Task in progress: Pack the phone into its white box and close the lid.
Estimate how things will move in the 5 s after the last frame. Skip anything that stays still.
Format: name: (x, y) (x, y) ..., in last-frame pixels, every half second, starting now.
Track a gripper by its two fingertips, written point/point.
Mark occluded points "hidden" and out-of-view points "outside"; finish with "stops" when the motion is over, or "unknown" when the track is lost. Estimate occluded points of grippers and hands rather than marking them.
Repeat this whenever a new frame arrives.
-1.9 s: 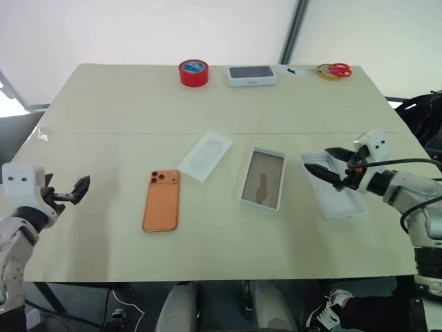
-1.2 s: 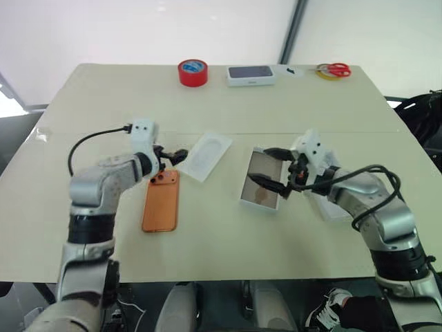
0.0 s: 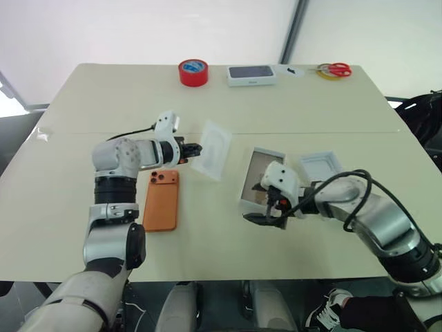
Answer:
white paper insert tray: (211, 151) (210, 145) (175, 129) (210, 150) (214, 160) (218, 171) (221, 179) (220, 179) (225, 176) (226, 176) (229, 177)
white box base: (263, 180) (264, 182) (225, 184) (229, 182) (228, 182) (227, 182) (226, 182) (226, 182) (227, 182) stops
left gripper: (202, 147)/(200, 151) (200, 144)/(198, 148) (162, 131)/(160, 135) (198, 152)/(195, 159) (191, 162)/(189, 167) (185, 171)/(182, 175) (171, 176)/(156, 173) (172, 203)/(160, 191) stops
right gripper: (243, 216)/(251, 188) (249, 208)/(252, 203) (219, 216)/(221, 210) (244, 187)/(250, 161) (242, 178)/(246, 161) (239, 169)/(241, 160) (229, 161)/(229, 159) (219, 163)/(220, 160) (225, 170)/(225, 167) (223, 187)/(223, 184) (234, 195)/(235, 192)

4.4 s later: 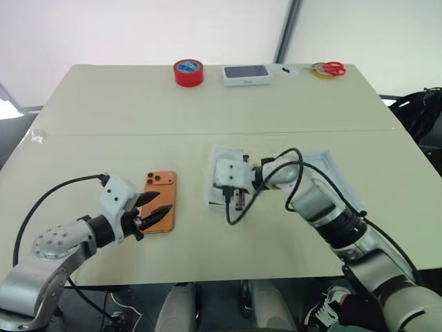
white paper insert tray: (226, 176) (228, 177) (230, 179) (229, 181) (233, 178) (233, 178) (230, 187) stops
white box base: (227, 182) (229, 182) (230, 182) (230, 183) (233, 181) (233, 180) (230, 188) stops
left gripper: (173, 205)/(160, 193) (172, 205)/(160, 193) (172, 204)/(160, 192) (173, 203)/(160, 192) (173, 205)/(160, 192) (171, 202)/(159, 190) (168, 201)/(156, 190) (159, 201)/(139, 198) (162, 200)/(138, 203) (180, 200)/(154, 206) (182, 202)/(155, 208)
right gripper: (220, 185)/(221, 183) (232, 193)/(232, 190) (231, 185)/(231, 183) (222, 167)/(222, 165) (235, 167)/(236, 164) (229, 180)/(229, 177) (224, 207)/(225, 204) (202, 201)/(202, 198) (186, 199)/(187, 196) (183, 201)/(184, 199) (182, 202)/(183, 199)

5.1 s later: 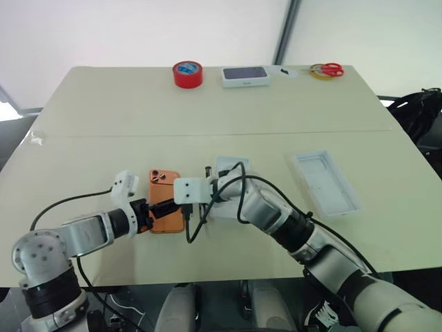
white paper insert tray: (231, 187) (231, 187) (233, 188) (235, 188) (236, 188) (236, 188) (236, 188) (238, 188) (277, 199) (290, 204) (290, 204)
white box base: (231, 189) (231, 189) (233, 189) (235, 189) (236, 189) (236, 189) (236, 189) (238, 189) (277, 201) (290, 205) (290, 205)
orange phone: (166, 201) (164, 203) (177, 192) (222, 173) (236, 179) (236, 183) (236, 187) (238, 188) (277, 199) (290, 203) (290, 204)
white box lid with orange phone picture: (327, 184) (327, 184) (328, 184) (333, 185) stops
left gripper: (182, 202)/(155, 208) (165, 203)/(161, 209) (172, 191)/(169, 196) (218, 173)/(214, 177) (228, 177)/(225, 182) (208, 177)/(204, 182) (189, 176)/(184, 182) (214, 185)/(213, 187) (257, 197)/(255, 199) (268, 200)/(267, 203) (247, 191)/(245, 193)
right gripper: (182, 202)/(182, 199) (181, 203)/(182, 200) (201, 181)/(202, 179) (263, 168)/(263, 166) (277, 180)/(278, 178) (273, 176)/(274, 174) (269, 172)/(270, 170) (260, 184)/(261, 182) (296, 195)/(297, 193) (309, 200)/(309, 198) (312, 191)/(319, 181)

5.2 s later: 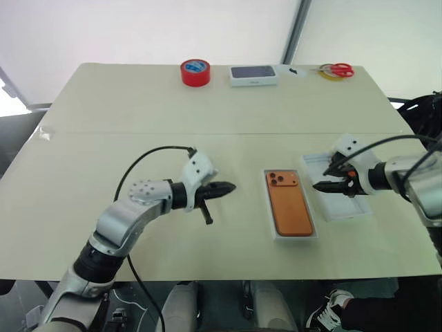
white box lid with orange phone picture: (335, 186) (333, 181) (317, 163) (255, 163) (247, 187) (265, 180) (281, 181) (282, 183) (284, 192) (287, 194) (295, 198)
left gripper: (235, 186)/(234, 188) (240, 209)/(238, 211) (229, 206)/(228, 208) (211, 185)/(209, 187) (226, 183)/(224, 185) (255, 176)/(254, 178) (279, 183)/(277, 185) (274, 175)/(273, 177) (247, 162)/(245, 164) (261, 183)/(260, 186) (272, 190)/(271, 192)
right gripper: (313, 186)/(323, 173) (310, 188)/(312, 185) (301, 168)/(303, 165) (247, 160)/(249, 158) (233, 173)/(236, 172) (292, 157)/(294, 156) (318, 159)/(319, 156) (323, 160)/(324, 158) (325, 166)/(326, 163) (315, 185)/(316, 182) (317, 194)/(318, 192)

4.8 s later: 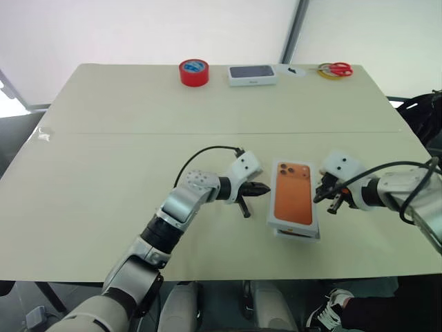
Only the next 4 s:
left gripper: (271, 189)/(269, 191) (274, 192)/(273, 194) (276, 196)/(274, 198) (276, 194)/(274, 196) (274, 190)/(273, 192) (274, 186)/(273, 188) (283, 185)/(281, 188) (204, 156)/(204, 159) (136, 158)/(135, 160)
right gripper: (316, 192)/(316, 189) (319, 199)/(320, 196) (321, 201)/(321, 199) (320, 200)/(321, 197) (321, 198)/(323, 195) (322, 200)/(324, 198) (308, 217)/(309, 215) (314, 163)/(315, 161) (300, 150)/(301, 148)

